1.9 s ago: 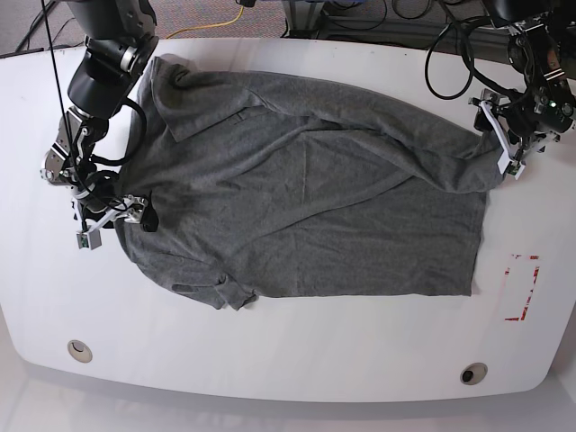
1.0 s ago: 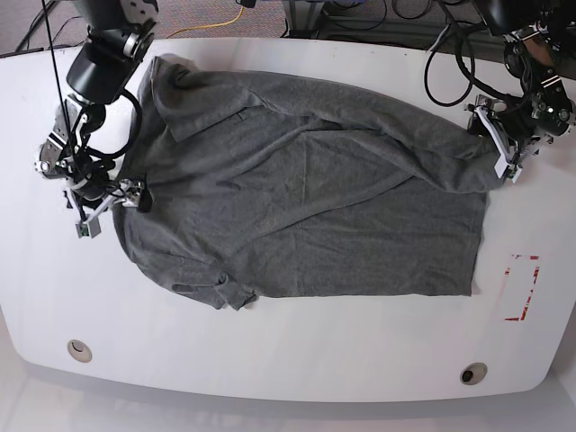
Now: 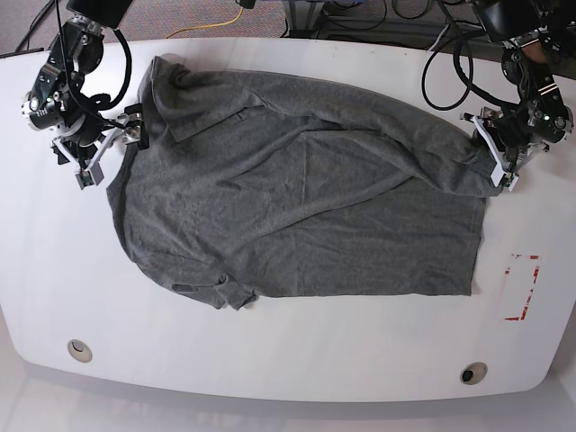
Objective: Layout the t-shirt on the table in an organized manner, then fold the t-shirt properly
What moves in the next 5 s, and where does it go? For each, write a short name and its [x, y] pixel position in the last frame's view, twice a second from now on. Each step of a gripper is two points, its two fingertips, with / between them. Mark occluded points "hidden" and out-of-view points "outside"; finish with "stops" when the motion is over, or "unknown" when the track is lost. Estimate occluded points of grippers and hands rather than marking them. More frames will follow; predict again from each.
grey t-shirt: [297, 191] [297, 191] [297, 191] [297, 191] [296, 191] [295, 192] [294, 193] [294, 193] [295, 190] [296, 186] [307, 180]
robot's left gripper: [483, 150]/[471, 145] [476, 149]/[475, 149] [475, 150]/[474, 149] [472, 149]/[471, 149] [469, 151]/[467, 151] [468, 151]/[467, 150] [463, 151]/[462, 150] [472, 146]/[471, 146] [485, 122]/[484, 122] [506, 90]/[505, 89] [512, 56]/[511, 56]
robot's right gripper: [143, 150]/[100, 160] [175, 132]/[132, 150] [188, 106]/[147, 125] [194, 99]/[154, 118] [193, 98]/[155, 114] [175, 109]/[170, 112] [171, 120]/[169, 122] [166, 115]/[164, 116] [139, 114]/[137, 115] [136, 115]/[134, 117] [137, 122]/[135, 123]

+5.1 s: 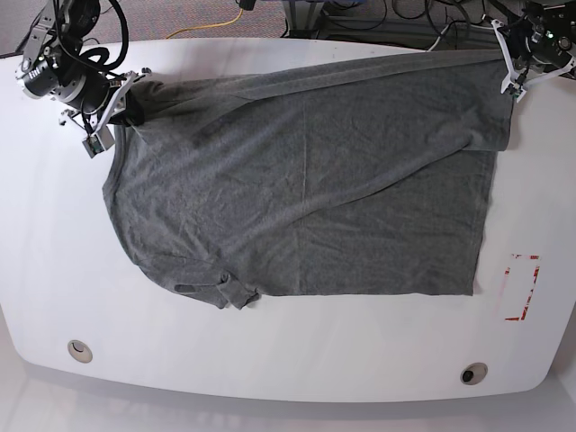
grey t-shirt: [309, 179] [310, 176] [301, 186] [298, 192] [296, 197] stops
robot's left gripper: [513, 55]/[512, 54] [514, 62]/[513, 61] [508, 130]/[507, 130] [500, 164]/[498, 163] [504, 172]/[503, 171] [509, 168]/[507, 167] [508, 170]/[507, 169] [525, 188]/[497, 167] [526, 216]/[492, 195] [521, 223]/[486, 202] [519, 214]/[487, 199]
robot's right gripper: [138, 123]/[135, 124] [137, 123]/[135, 124] [138, 137]/[136, 138] [128, 149]/[125, 150] [124, 155]/[121, 156] [120, 153]/[117, 154] [120, 153]/[117, 154] [138, 147]/[99, 159] [139, 153]/[92, 169] [138, 146]/[89, 159] [148, 130]/[99, 142]

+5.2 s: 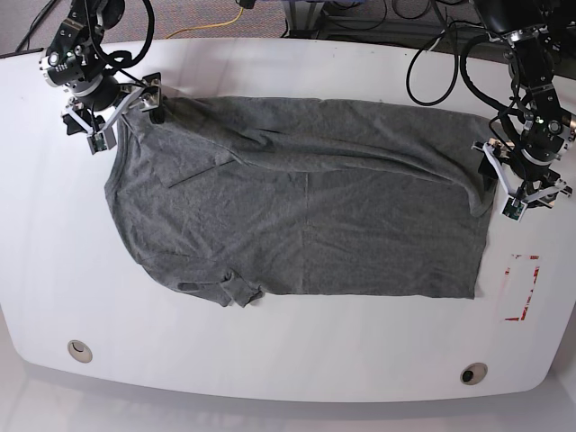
grey t-shirt: [298, 197] [298, 197] [298, 196] [299, 195] [299, 195] [299, 195] [297, 196] [290, 176] [286, 159] [288, 155] [291, 156]
robot's left gripper: [519, 210]/[490, 197] [518, 209]/[489, 196] [516, 198]/[488, 183] [524, 175]/[490, 157] [521, 156]/[485, 140] [511, 153]/[477, 137] [486, 148]/[482, 147] [486, 125]/[485, 124] [484, 94]/[483, 93] [492, 95]/[481, 88] [509, 109]/[483, 92]
robot's right gripper: [156, 126]/[107, 137] [161, 116]/[116, 122] [143, 120]/[132, 121] [138, 122]/[136, 122] [138, 122]/[135, 122] [138, 121]/[136, 122] [138, 121]/[135, 122] [120, 107]/[117, 107] [104, 89]/[101, 89] [106, 88]/[101, 89] [118, 92]/[78, 101]

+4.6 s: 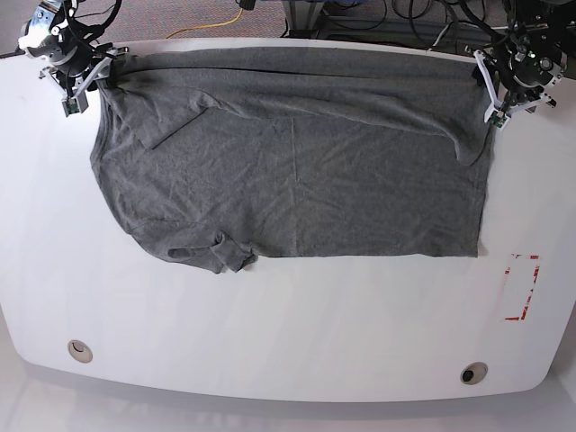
robot's left gripper: [499, 98]/[481, 87] [511, 115]/[484, 99] [526, 164]/[498, 149] [522, 233]/[492, 219] [472, 270]/[444, 258] [463, 272]/[436, 262] [464, 272]/[437, 261] [463, 271]/[436, 260] [457, 258]/[431, 248] [458, 260]/[432, 250] [466, 266]/[439, 256]
robot's right gripper: [109, 87]/[97, 89] [118, 98]/[75, 109] [105, 128]/[61, 141] [109, 190]/[64, 201] [128, 246]/[88, 251] [144, 265]/[110, 261] [157, 259]/[124, 253] [162, 256]/[132, 250] [170, 245]/[140, 245] [175, 237]/[146, 239] [158, 235]/[157, 235]

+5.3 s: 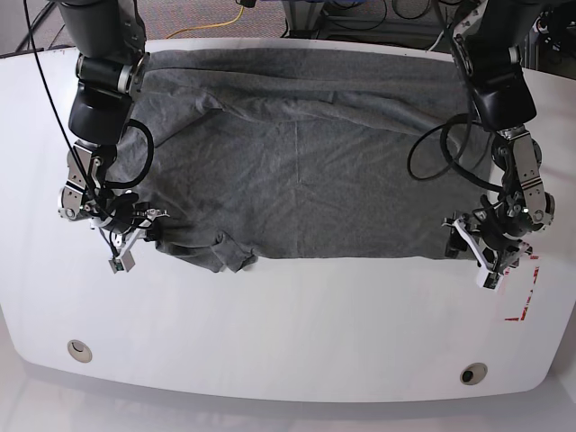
grey t-shirt: [292, 156] [292, 156] [292, 156] [292, 156] [292, 158] [290, 162] [285, 170] [284, 158] [284, 139] [286, 131] [288, 129]
robot's left gripper: [475, 268]/[448, 259] [500, 265]/[463, 264] [482, 261]/[445, 259] [471, 261]/[448, 260] [459, 260]/[451, 259] [462, 278]/[461, 278] [467, 280]/[465, 279] [468, 253]/[466, 252] [463, 209]/[461, 208] [475, 183]/[465, 177] [499, 196]/[462, 172]
robot's right gripper: [158, 234]/[157, 235] [159, 234]/[157, 234] [160, 234]/[158, 235] [160, 234]/[158, 235] [160, 235]/[158, 235] [146, 248]/[145, 249] [126, 255]/[125, 256] [114, 224]/[112, 225] [110, 186]/[109, 187] [140, 154]/[105, 169] [145, 191]/[95, 207]

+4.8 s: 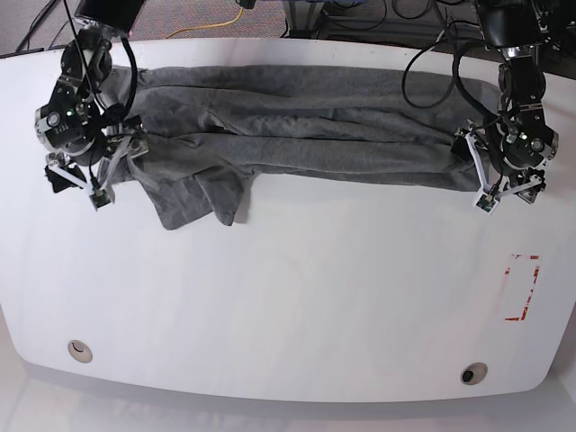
robot's left gripper: [499, 192]/[460, 167] [506, 210]/[467, 187] [512, 254]/[471, 231] [514, 262]/[472, 239] [511, 258]/[470, 234] [510, 254]/[469, 230] [510, 253]/[469, 229] [504, 253]/[463, 228] [503, 253]/[463, 228] [501, 245]/[462, 220] [501, 244]/[462, 220]
robot's right gripper: [139, 164]/[90, 182] [172, 210]/[126, 222] [196, 199]/[156, 206] [210, 197]/[170, 207] [185, 225]/[144, 234] [188, 212]/[148, 218] [200, 209]/[160, 216] [207, 206]/[171, 214] [191, 206]/[190, 206] [203, 204]/[202, 205] [218, 170]/[217, 170]

